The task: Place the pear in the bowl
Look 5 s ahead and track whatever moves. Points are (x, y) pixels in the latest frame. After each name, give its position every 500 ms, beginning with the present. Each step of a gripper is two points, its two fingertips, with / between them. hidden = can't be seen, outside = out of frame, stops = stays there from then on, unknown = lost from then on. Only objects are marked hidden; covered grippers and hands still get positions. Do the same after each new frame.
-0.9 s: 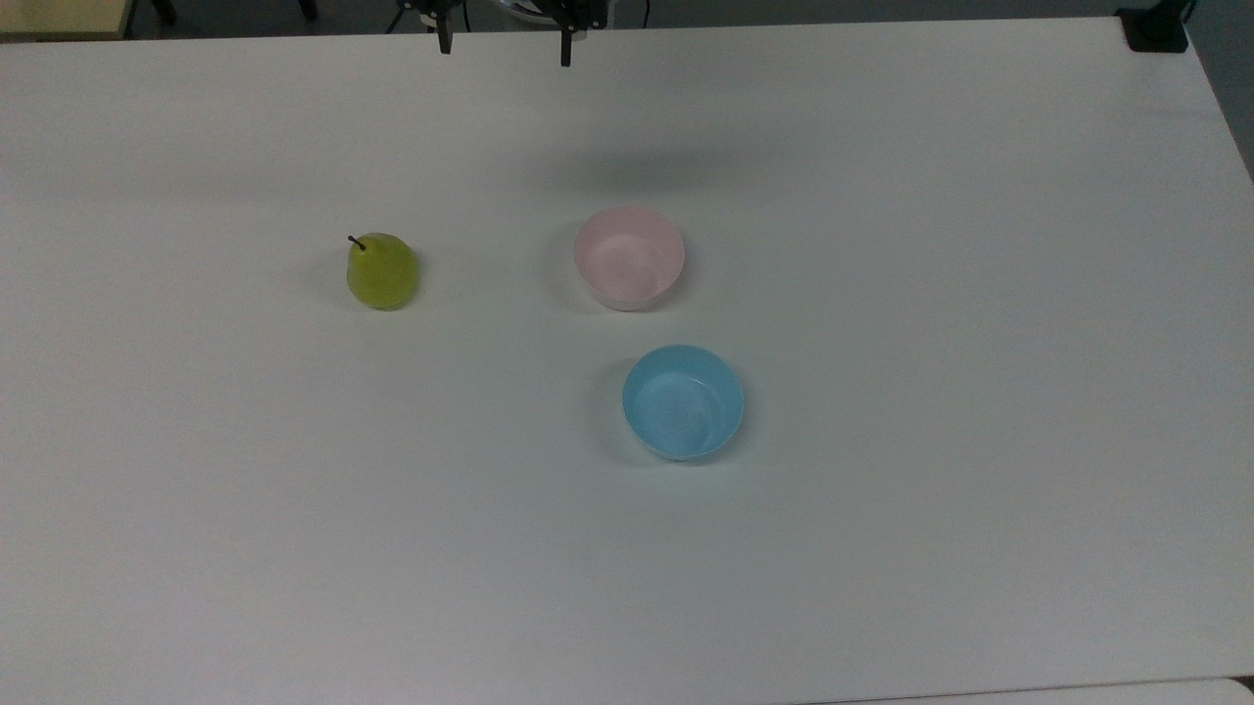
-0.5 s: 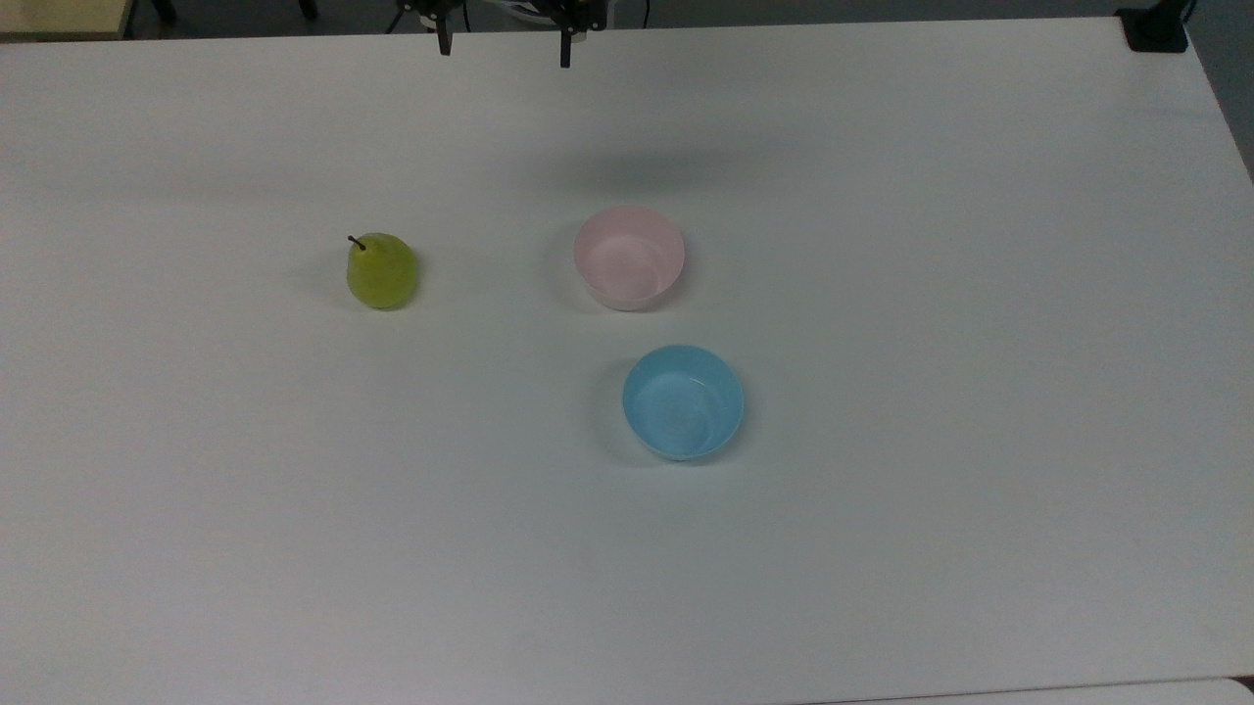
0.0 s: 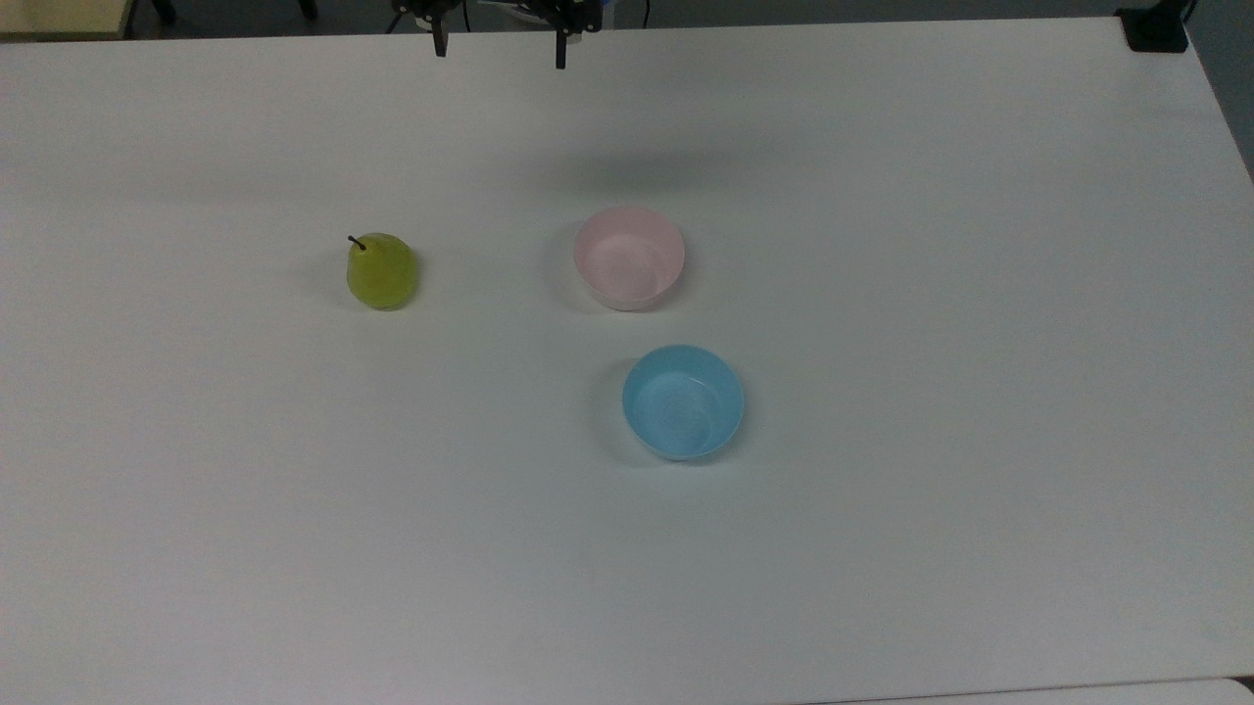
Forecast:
green pear: (384, 272) (384, 272) (384, 272) (384, 272) (381, 272) (392, 262) (476, 245) (585, 235) (632, 252) (637, 263) (637, 264)
gripper: (451, 57)/(558, 67) (356, 78)/(460, 86) (333, 170)/(428, 176) (327, 241)/(414, 241) (350, 278)/(428, 275) (364, 282)/(420, 279) (455, 253)/(513, 251) (571, 242)/(630, 244) (625, 255)/(682, 256) (615, 271)/(694, 273) (534, 191)/(629, 198)

